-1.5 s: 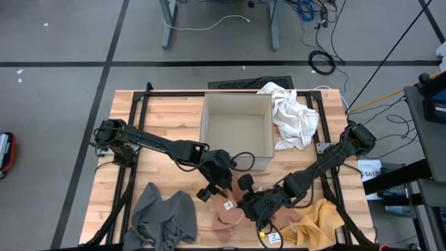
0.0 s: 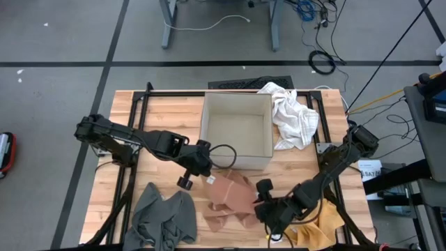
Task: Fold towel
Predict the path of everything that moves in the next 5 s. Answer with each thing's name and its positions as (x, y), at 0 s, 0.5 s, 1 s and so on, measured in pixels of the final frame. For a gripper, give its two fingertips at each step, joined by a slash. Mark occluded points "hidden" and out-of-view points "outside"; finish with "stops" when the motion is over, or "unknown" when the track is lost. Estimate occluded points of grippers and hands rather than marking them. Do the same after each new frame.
pink striped towel: (231, 199) (234, 199) (236, 199) (235, 199) (235, 199) (235, 200) (236, 200) (236, 200) (236, 197) (236, 185) (234, 162)
robot's left gripper: (206, 171)/(206, 171) (200, 168)/(200, 169) (198, 174)/(198, 174) (194, 178)/(194, 178) (193, 179)/(193, 179) (195, 178)/(195, 178) (192, 176)/(192, 177) (193, 173)/(193, 174) (204, 168)/(204, 168) (206, 143)/(206, 144) (168, 102)/(168, 103)
robot's right gripper: (257, 211)/(255, 202) (274, 210)/(273, 202) (283, 201)/(285, 194) (284, 202)/(286, 195) (284, 203)/(286, 196) (284, 204)/(284, 204) (283, 201)/(283, 201) (284, 195)/(284, 195) (276, 181)/(276, 181) (281, 166)/(281, 166) (306, 134)/(306, 134)

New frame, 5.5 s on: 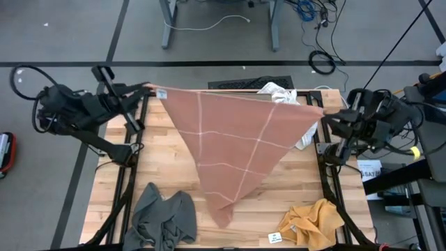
pink striped towel: (233, 139) (220, 152) (208, 165) (196, 178) (199, 188) (196, 196) stops
robot's left gripper: (149, 82)/(149, 83) (149, 84)/(150, 85) (172, 118)/(172, 119) (160, 155)/(160, 156) (180, 177)/(180, 177) (180, 190)/(180, 191) (174, 186)/(173, 186) (175, 182)/(174, 183) stops
robot's right gripper: (324, 116)/(324, 116) (321, 122)/(321, 122) (289, 150)/(290, 141) (249, 159)/(250, 149) (221, 166)/(219, 156) (223, 191)/(220, 183) (220, 205)/(216, 198) (219, 209)/(215, 201) (240, 231)/(232, 224) outside/(254, 249) outside

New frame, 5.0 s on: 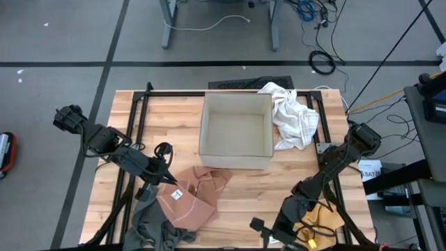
pink striped towel: (193, 197) (193, 197) (192, 198) (191, 197) (193, 194) (199, 187) (204, 185) (214, 186) (246, 183) (238, 180) (224, 184)
beige fabric box: (236, 130) (236, 130) (236, 130) (236, 130) (236, 130) (242, 122) (245, 115) stops
robot's left gripper: (178, 182)/(177, 183) (175, 182)/(174, 182) (169, 188)/(169, 189) (169, 188)/(169, 189) (173, 181)/(173, 182) (185, 161)/(184, 162) (196, 161)/(196, 161) (196, 167)/(196, 168) (177, 170)/(177, 171) (183, 151)/(183, 151) (182, 153)/(182, 153)
robot's right gripper: outside (229, 237)/(224, 229) (215, 215)/(212, 207) (210, 209)/(208, 201) (212, 197)/(212, 197) (232, 165)/(232, 165) (234, 171)/(234, 171) (249, 183)/(249, 183) (301, 179)/(301, 179) (293, 159)/(293, 159) (284, 177)/(283, 174)

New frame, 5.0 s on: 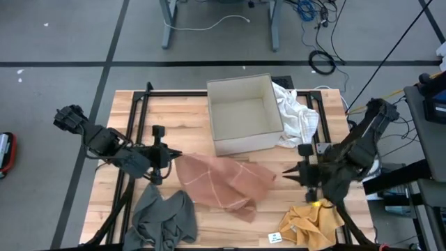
pink striped towel: (224, 184) (224, 185) (224, 185) (224, 184) (224, 182) (227, 184) (232, 198) (238, 204) (239, 203) (237, 198) (234, 195)
robot's left gripper: (182, 153)/(182, 153) (188, 162)/(188, 163) (192, 165)/(191, 165) (193, 167)/(193, 167) (193, 167)/(193, 167) (194, 168)/(194, 168) (194, 187)/(194, 187) (188, 186)/(188, 186) (188, 161)/(189, 162) (186, 141)/(186, 141) (197, 139)/(197, 140)
robot's right gripper: (284, 177)/(283, 174) (265, 206)/(264, 197) (248, 220)/(246, 212) (245, 207)/(246, 199) (249, 194)/(249, 194) (257, 192)/(257, 192) (269, 198)/(269, 198) (275, 211)/(275, 211) (282, 186)/(282, 186) (277, 167)/(277, 167) (260, 169)/(260, 169)

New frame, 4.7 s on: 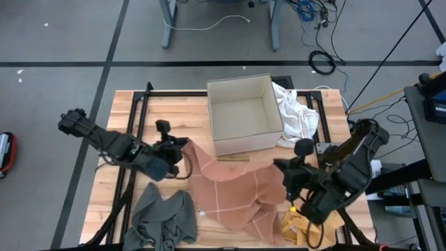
pink striped towel: (236, 195) (234, 196) (232, 194) (232, 190) (232, 190) (232, 190) (232, 190) (232, 190) (232, 190) (232, 190) (232, 187)
robot's left gripper: (189, 138)/(189, 139) (202, 140)/(202, 141) (200, 129)/(200, 130) (198, 128)/(198, 129) (192, 135)/(192, 136) (193, 129)/(194, 133) (196, 160)/(194, 166) (203, 198)/(200, 203) (209, 211)/(205, 217) (211, 218)/(208, 223) (216, 213)/(212, 218)
robot's right gripper: (274, 160)/(274, 160) (255, 171)/(255, 171) (248, 148)/(248, 148) (251, 145)/(251, 145) (265, 151)/(265, 151) (275, 148)/(274, 139) (267, 187)/(264, 178) (259, 231)/(254, 223) (260, 228)/(257, 220) (255, 219)/(254, 218) (247, 217)/(247, 217)

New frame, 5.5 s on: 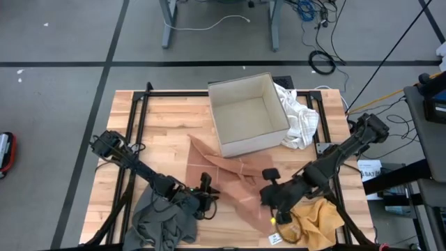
pink striped towel: (233, 183) (232, 182) (232, 181) (231, 180) (227, 179) (224, 177) (222, 176) (222, 175) (222, 175) (221, 178) (222, 179)
robot's left gripper: (220, 193)/(219, 198) (222, 188)/(220, 194) (225, 191)/(224, 197) (223, 212)/(220, 218) (224, 212)/(221, 218) (225, 212)/(222, 218) (226, 206)/(223, 212) (227, 203)/(225, 208) (224, 207)/(224, 207) (214, 201)/(214, 201) (207, 188)/(207, 188)
robot's right gripper: (262, 202)/(261, 200) (268, 197)/(267, 188) (265, 224)/(263, 215) (262, 229)/(259, 221) (251, 221)/(250, 220) (230, 213)/(230, 213) (226, 211)/(226, 211) (226, 210)/(226, 210) (237, 208)/(236, 205) (251, 223)/(249, 216) (261, 214)/(261, 209)

